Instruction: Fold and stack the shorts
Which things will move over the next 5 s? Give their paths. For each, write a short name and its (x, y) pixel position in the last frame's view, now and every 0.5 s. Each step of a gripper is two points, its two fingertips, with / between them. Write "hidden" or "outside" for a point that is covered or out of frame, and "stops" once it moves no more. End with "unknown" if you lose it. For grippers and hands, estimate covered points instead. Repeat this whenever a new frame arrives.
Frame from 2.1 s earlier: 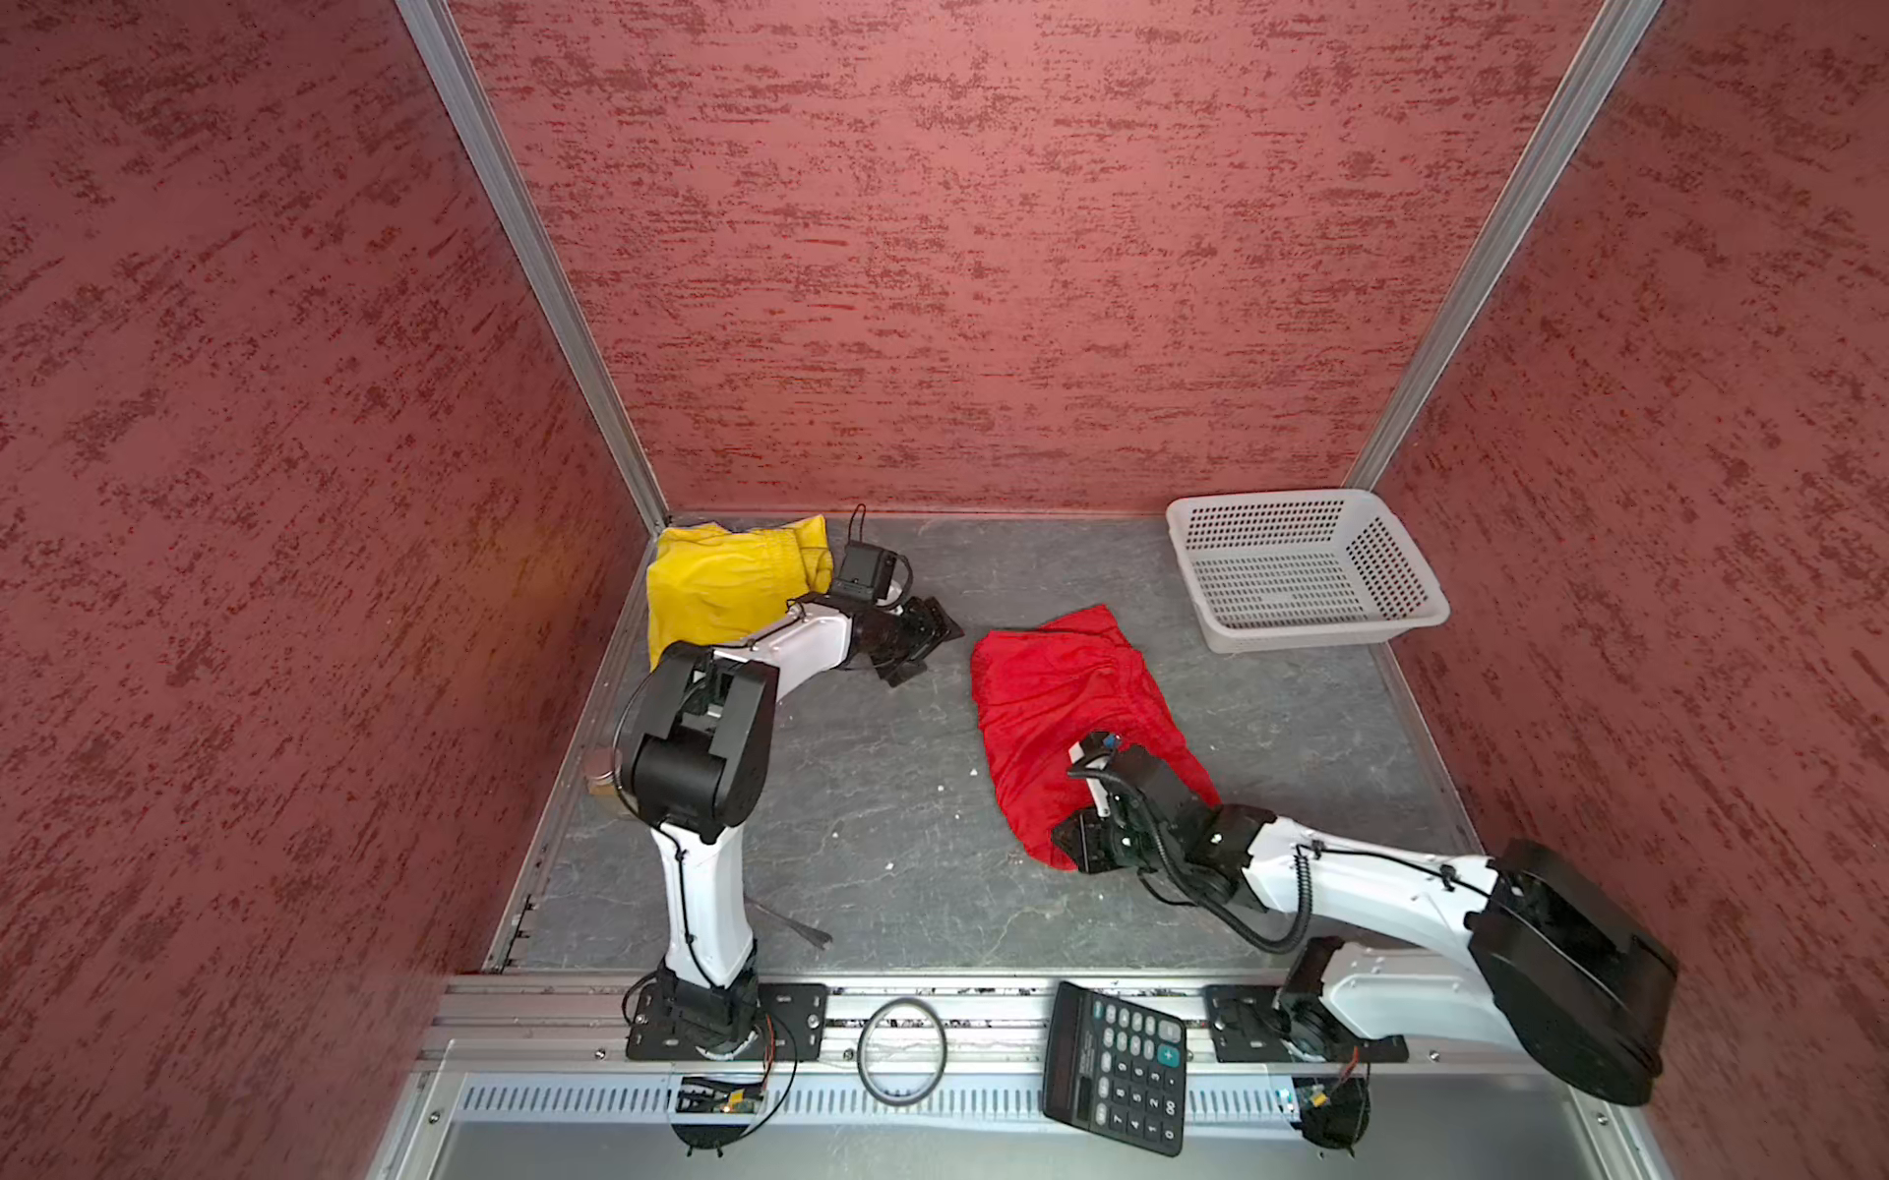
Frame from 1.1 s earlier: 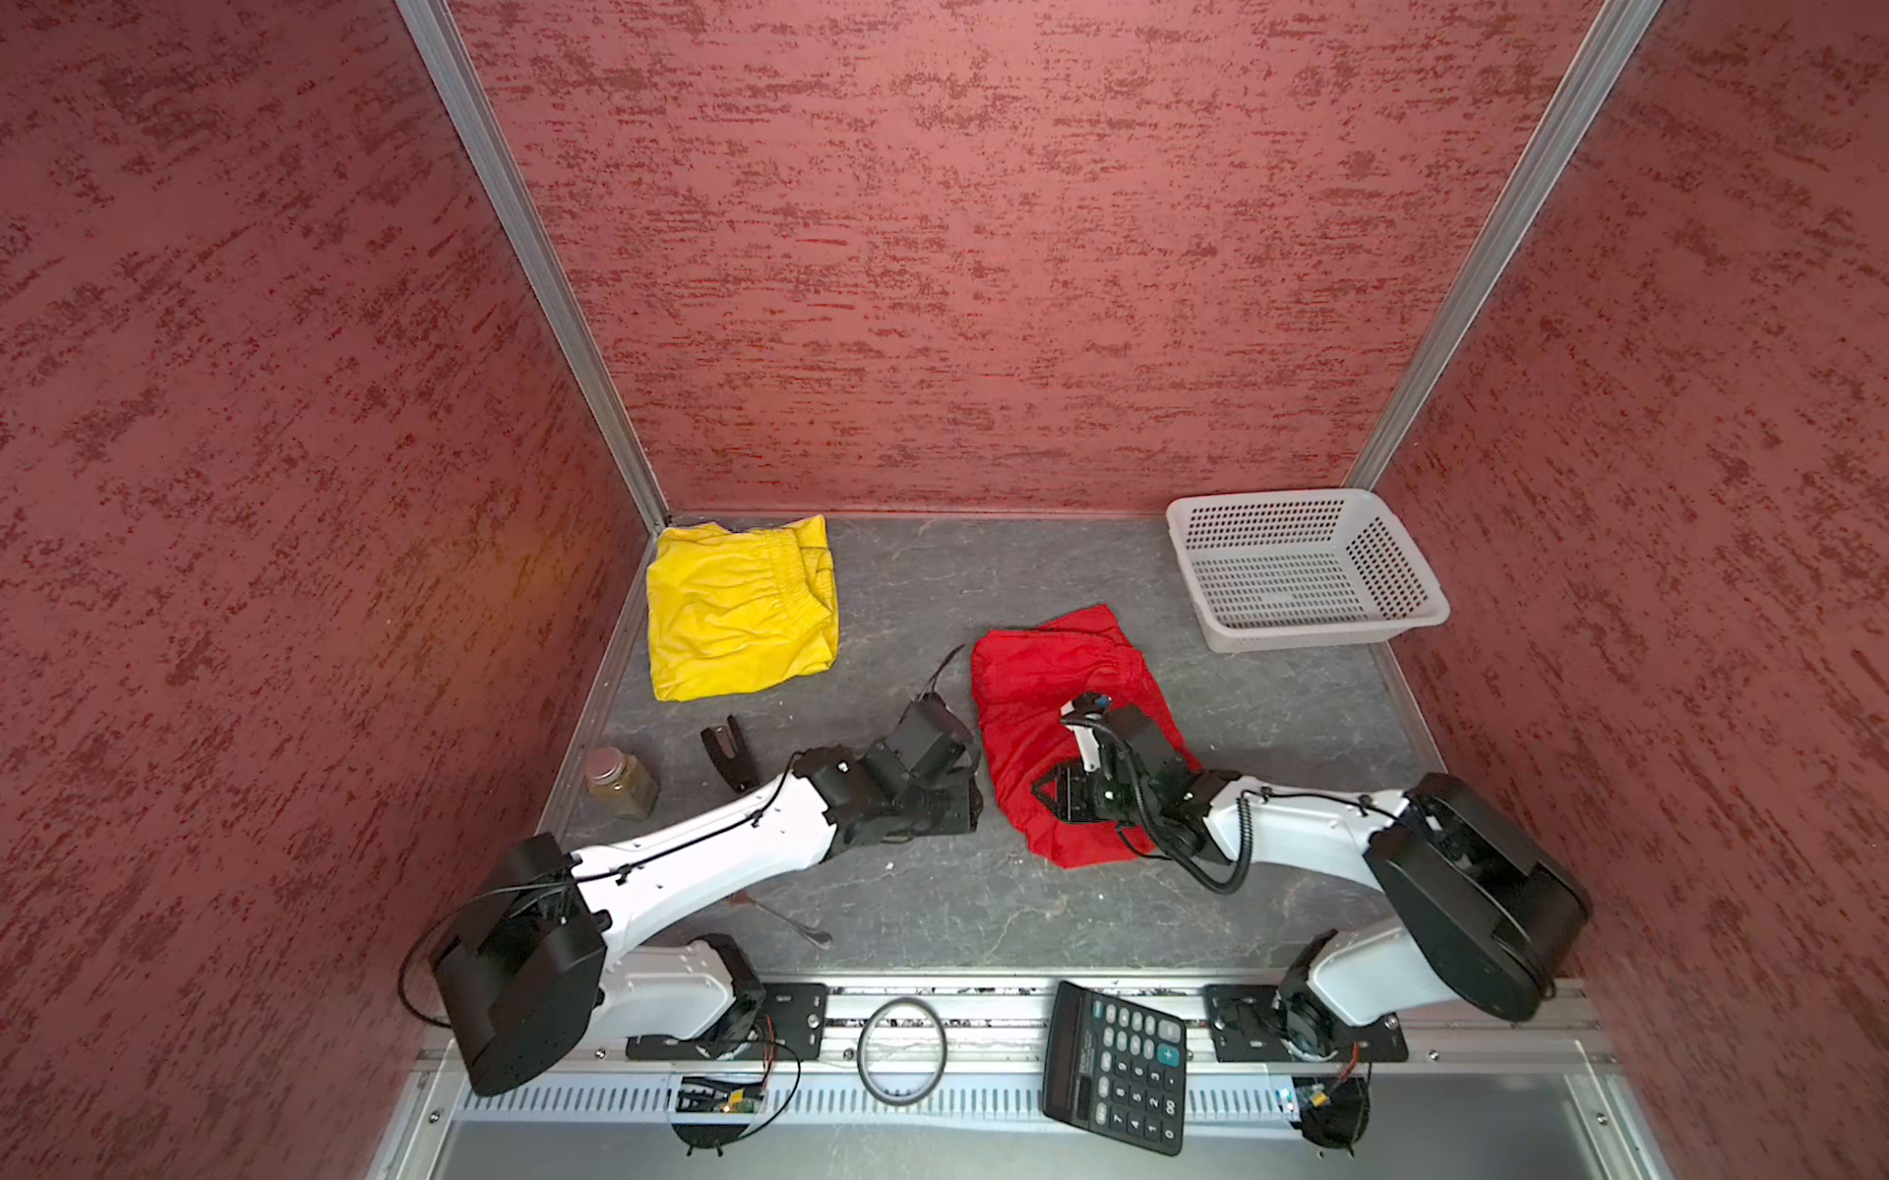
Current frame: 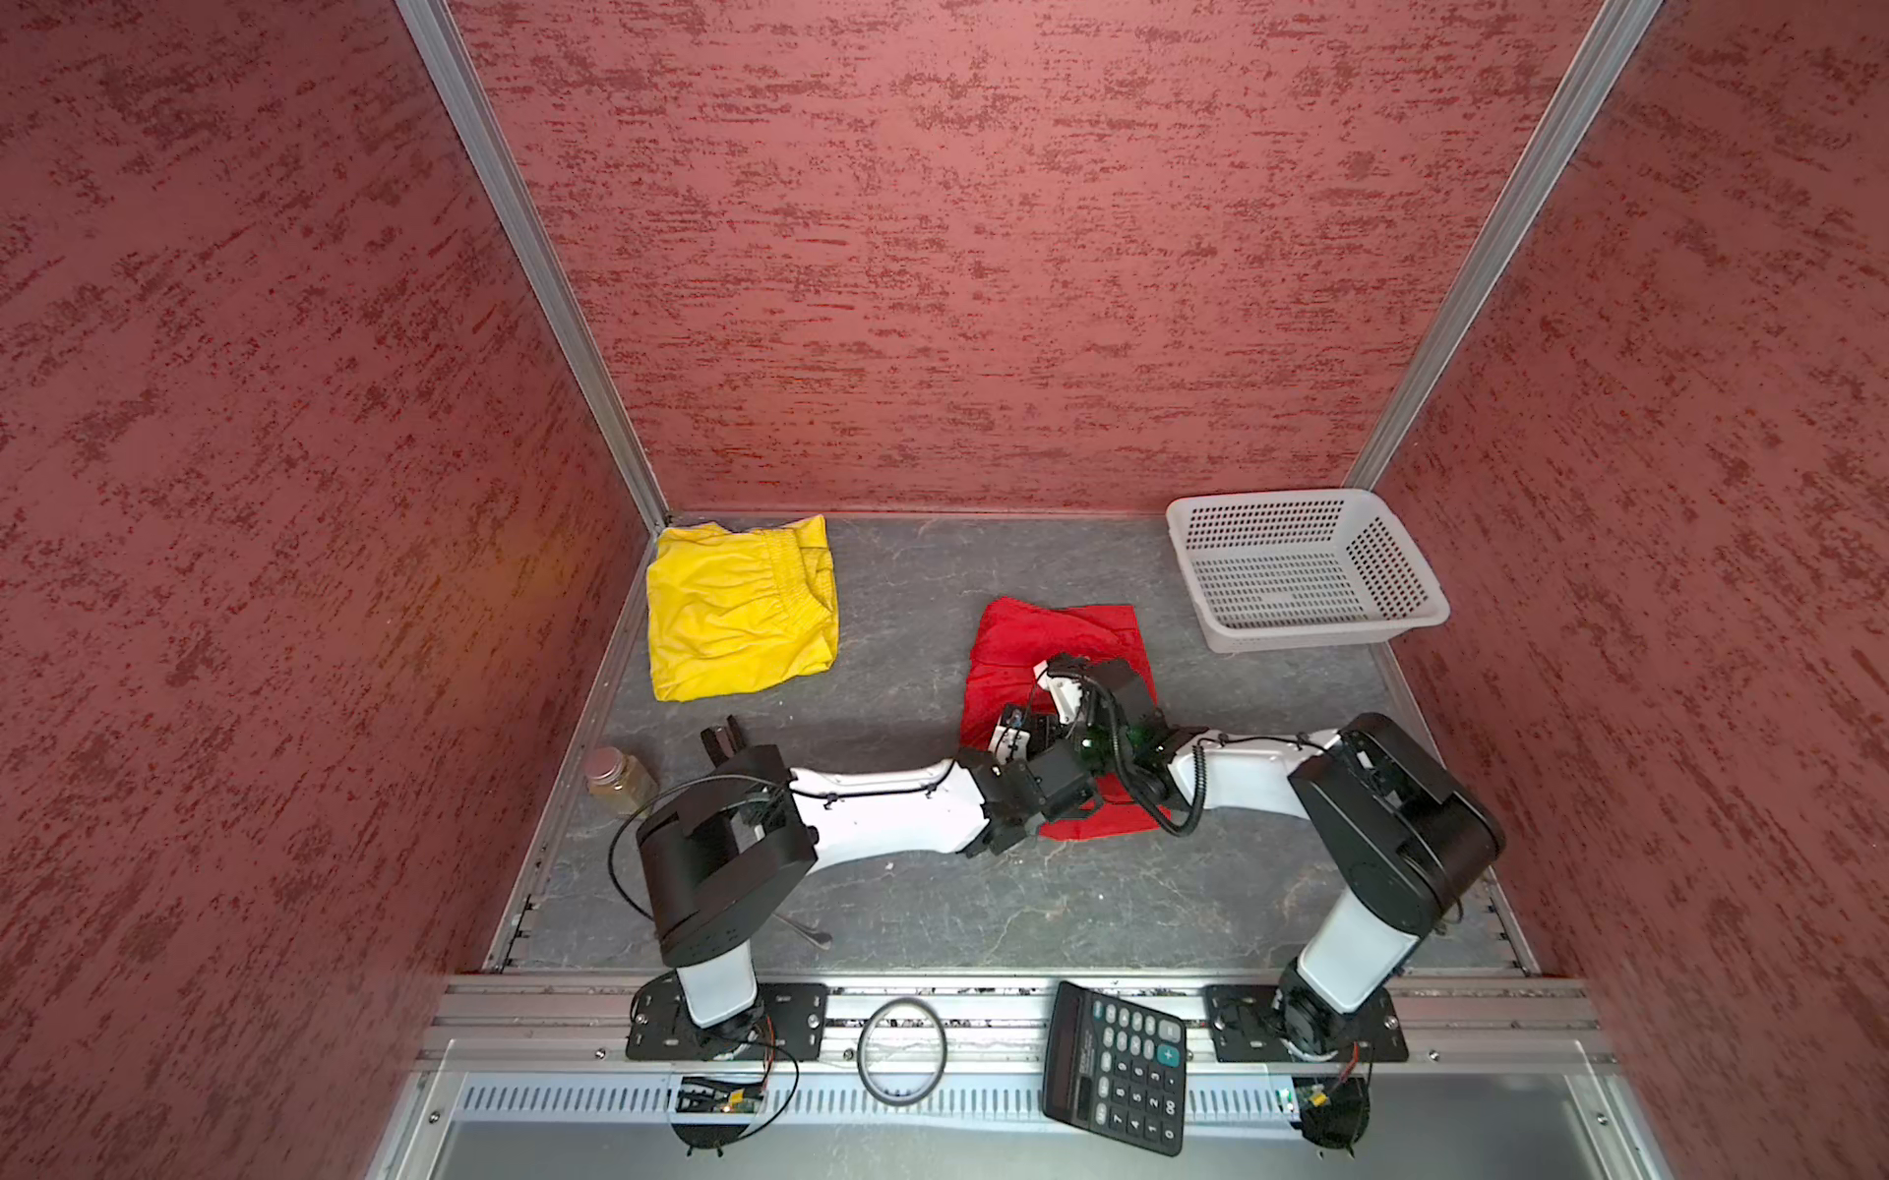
red shorts: (1060, 717) (1056, 722) (1047, 727) (1036, 729) (1034, 730) (1029, 733) stops
robot's left gripper: (979, 796)/(1008, 804) (979, 804)/(980, 804) (954, 836)/(954, 836) (960, 830)/(960, 830) (961, 830)/(962, 830) (948, 843)/(948, 843) (928, 852)/(939, 849) (884, 802)/(912, 791) (824, 795)/(864, 758) (849, 798)/(894, 754) (866, 798)/(910, 751)
robot's right gripper: (991, 743)/(1012, 748) (995, 740)/(1015, 745) (1000, 734)/(1021, 740) (1040, 763)/(1063, 770) (1100, 756)/(1134, 767) (1107, 748)/(1108, 749) (1105, 751)/(1107, 752) (1118, 697)/(1150, 702) (955, 794)/(992, 759) (929, 856)/(960, 810) (948, 859)/(960, 842)

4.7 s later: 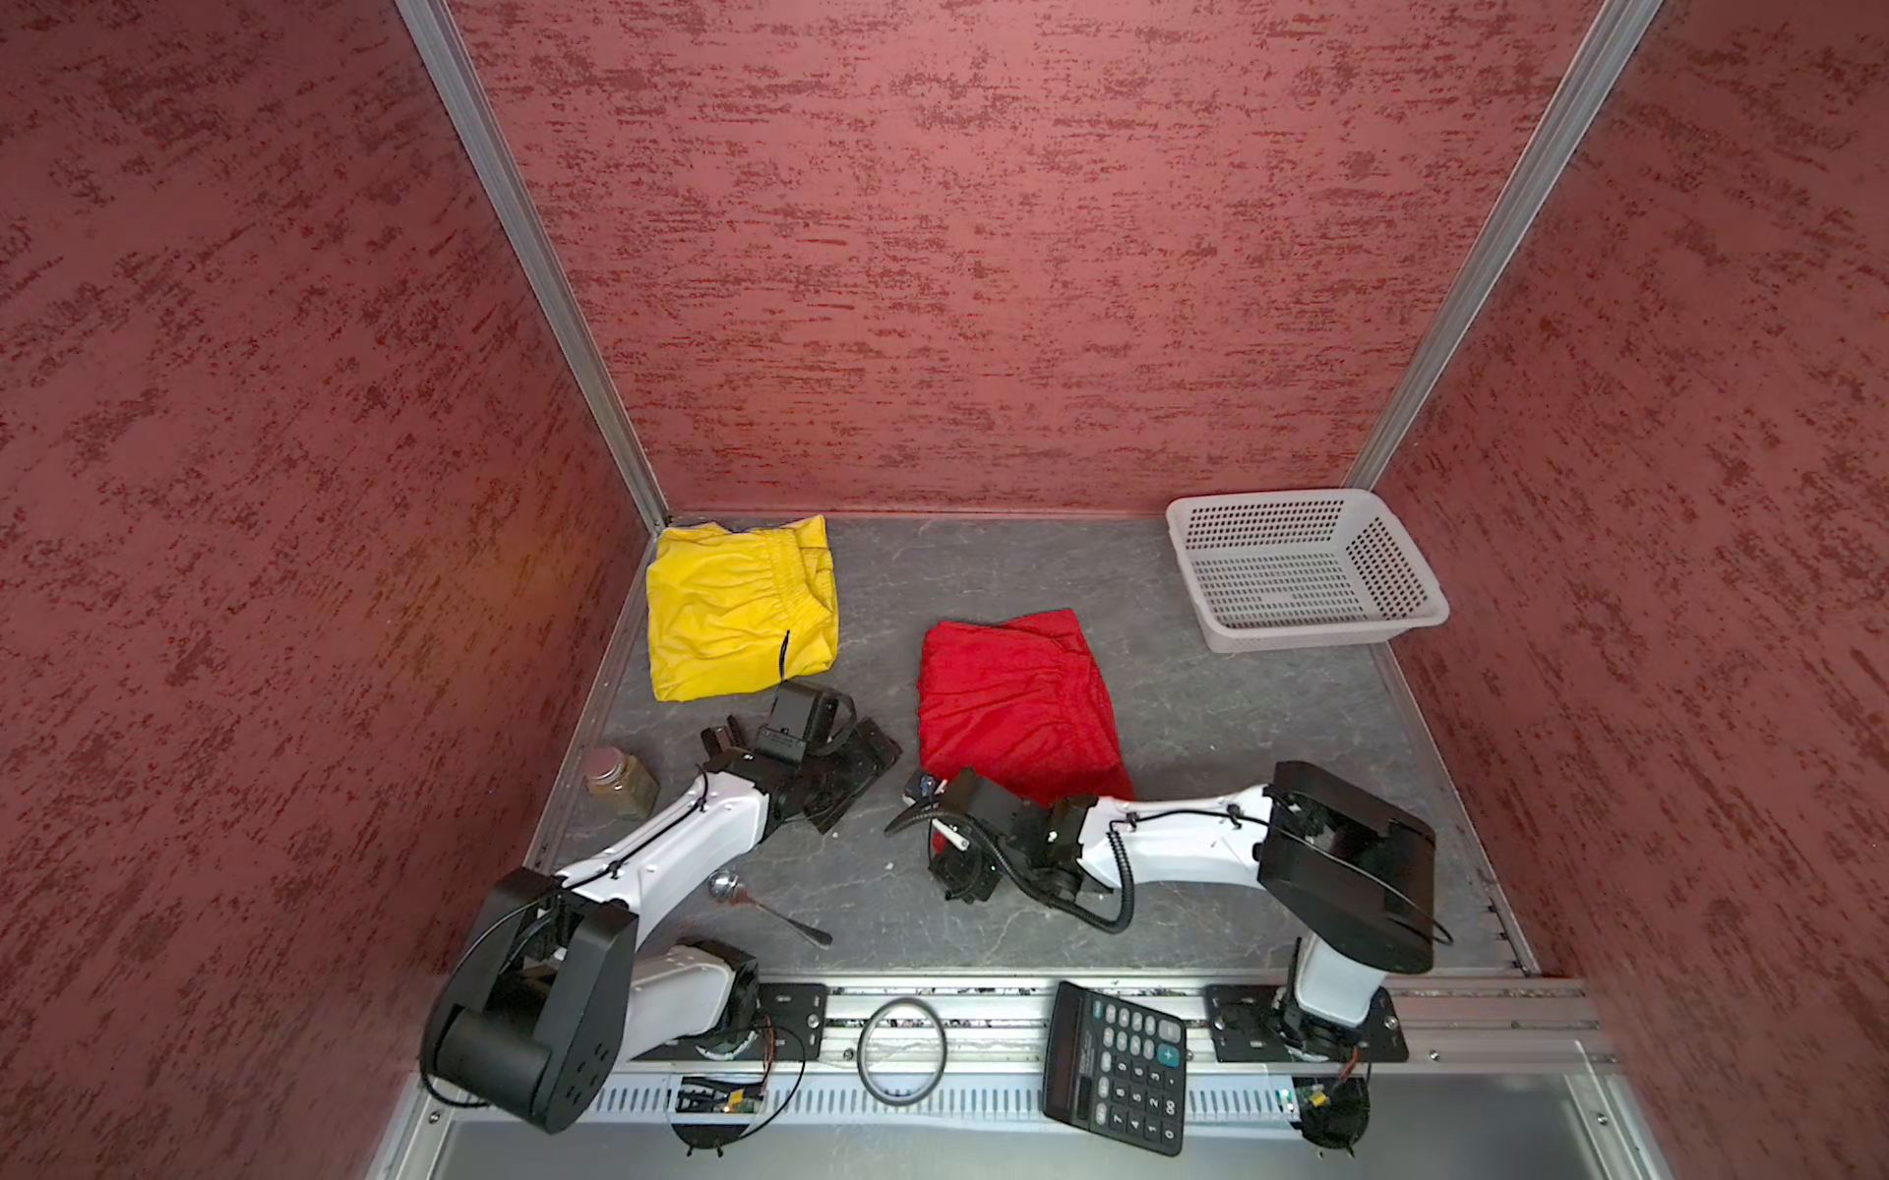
red shorts: (1015, 735) (1015, 737) (1017, 737) (1009, 728) (960, 679) (912, 631) (880, 596) (873, 581) (877, 591) (888, 621) (888, 643)
robot's left gripper: (855, 796)/(900, 751) (881, 797)/(928, 750) (928, 794)/(964, 749) (973, 763)/(973, 763) (949, 635)/(950, 635) (881, 577)/(882, 577) (849, 546)/(850, 545) (852, 507)/(852, 506) (832, 547)/(833, 546) (852, 635)/(853, 634) (837, 689)/(871, 659)
robot's right gripper: (934, 869)/(963, 823) (958, 847)/(960, 844) (969, 819)/(969, 818) (968, 841)/(981, 827) (986, 806)/(1019, 787) (1040, 775)/(1078, 768) (1042, 775)/(1081, 769) (1045, 772)/(1084, 769) (1020, 772)/(1061, 765) (958, 703)/(1014, 690) (920, 659)/(975, 649)

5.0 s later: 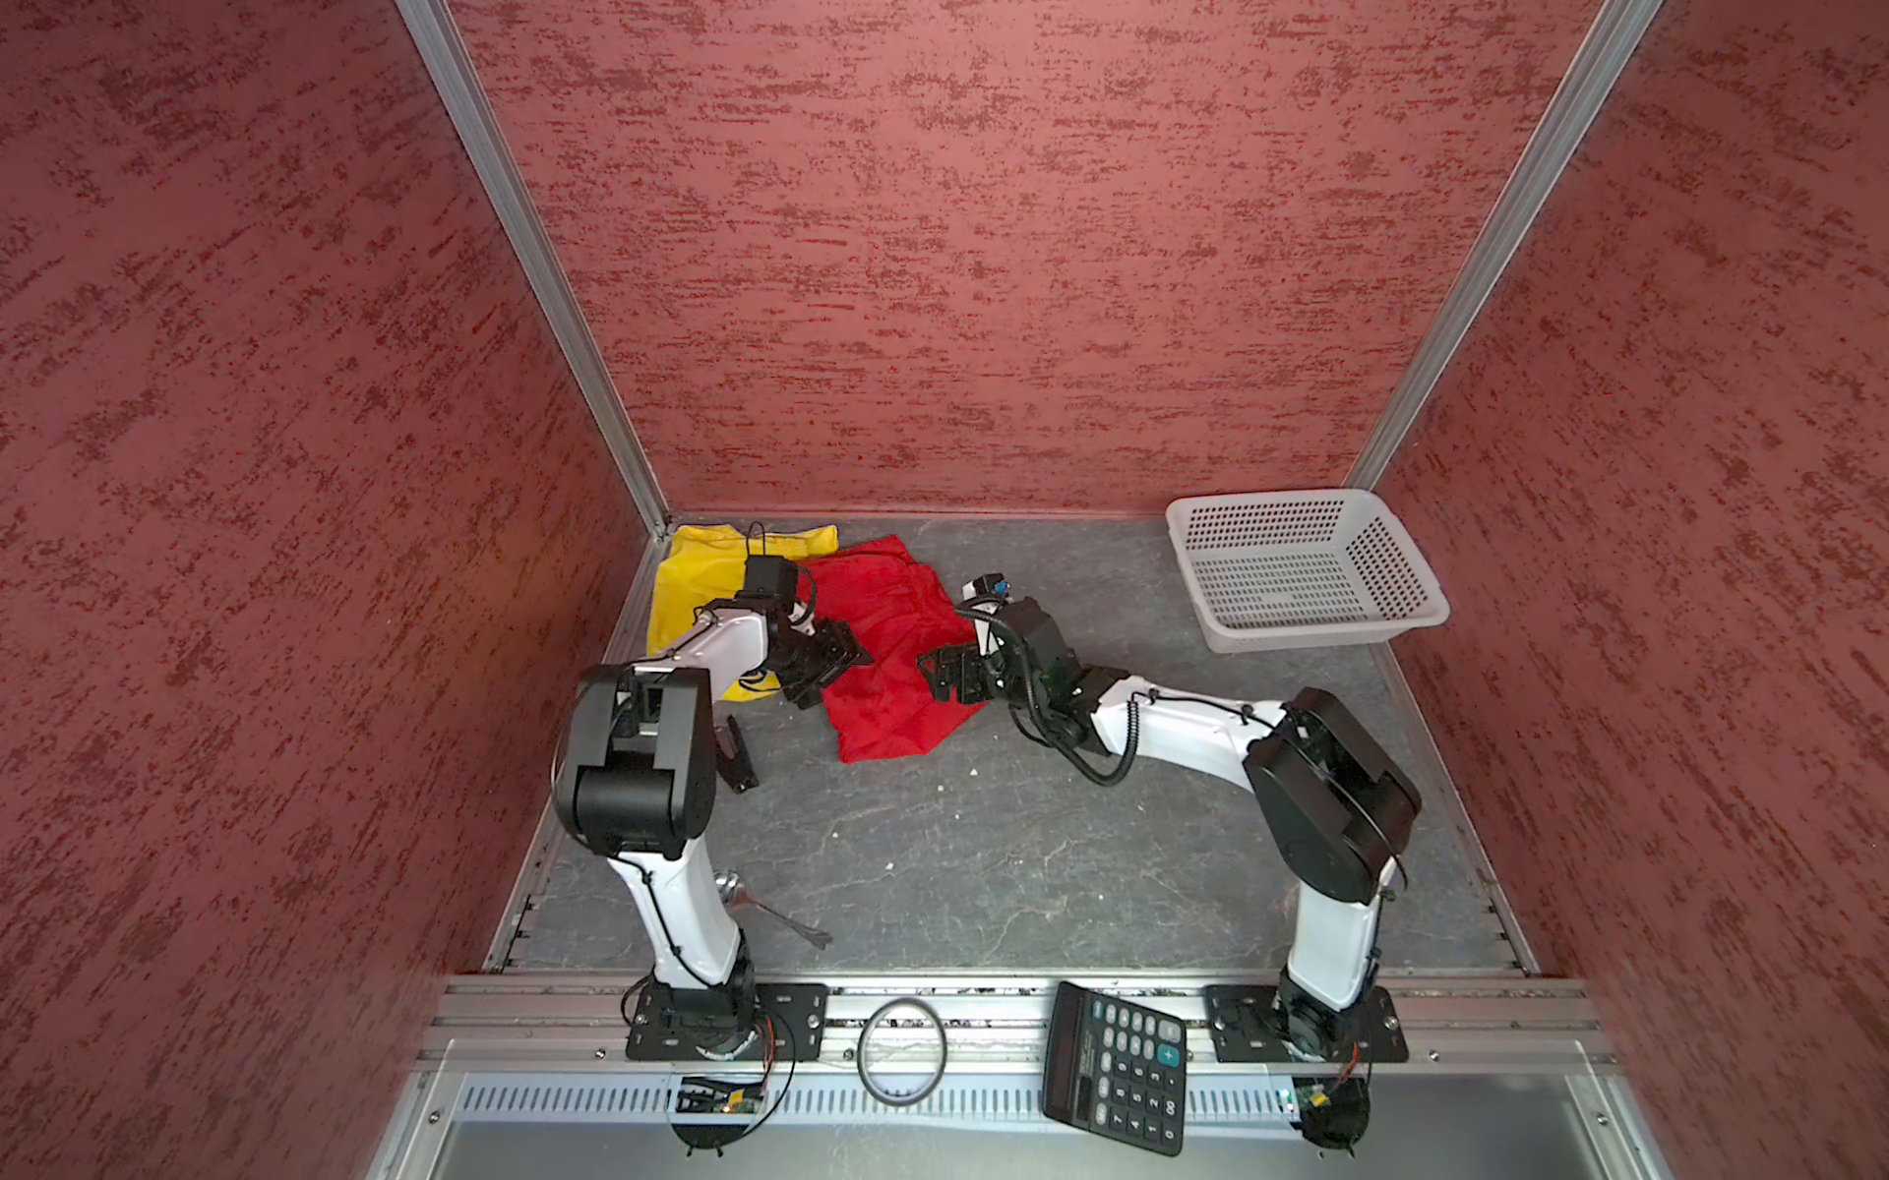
red shorts: (888, 643) (883, 643) (886, 641) (886, 636) (872, 612) (858, 589) (836, 575) (813, 575) (801, 580) (775, 604) (764, 610)
robot's left gripper: (837, 689)/(871, 659) (782, 646)/(815, 601) (775, 615)/(803, 574) (783, 613)/(804, 579) (801, 565)/(802, 562) (821, 514)/(823, 512) (771, 495)/(773, 493) (744, 501)/(746, 499) (738, 480)/(739, 478) (674, 561)/(681, 522) (684, 561)/(696, 515)
robot's right gripper: (920, 659)/(975, 649) (869, 734)/(922, 685) (845, 752)/(889, 697) (836, 776)/(863, 738) (862, 726)/(863, 726) (850, 683)/(850, 683) (812, 654)/(812, 654) (794, 630)/(794, 630) (769, 587)/(769, 587) (740, 664)/(757, 653) (743, 683)/(771, 665)

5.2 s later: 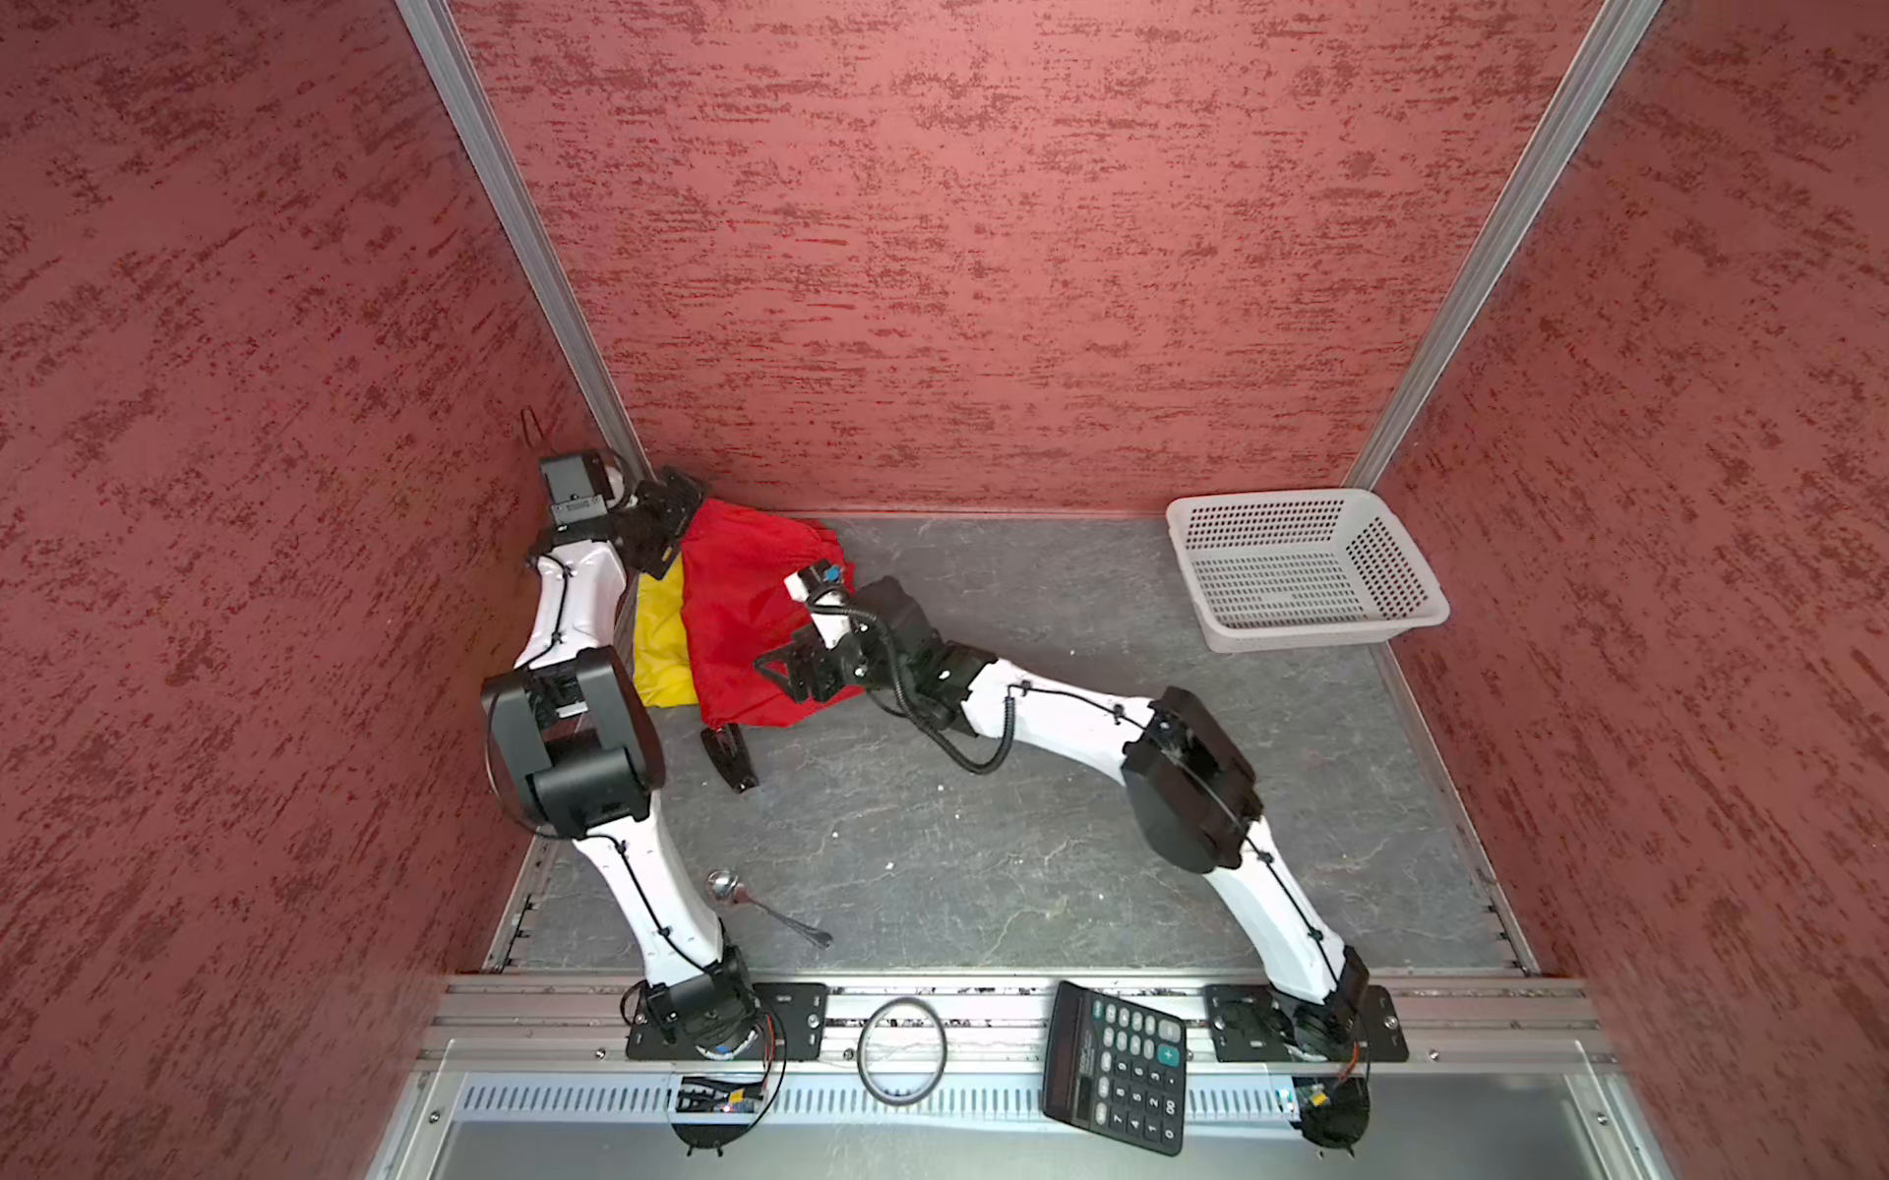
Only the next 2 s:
robot's left gripper: (680, 538)/(709, 484) (690, 537)/(757, 494) (727, 700)/(803, 685) (673, 709)/(743, 679) (701, 668)/(768, 648)
robot's right gripper: (762, 653)/(797, 630) (962, 628)/(1023, 603) (1172, 656)/(1249, 655) (1224, 675)/(1298, 685) (1250, 667)/(1321, 685)

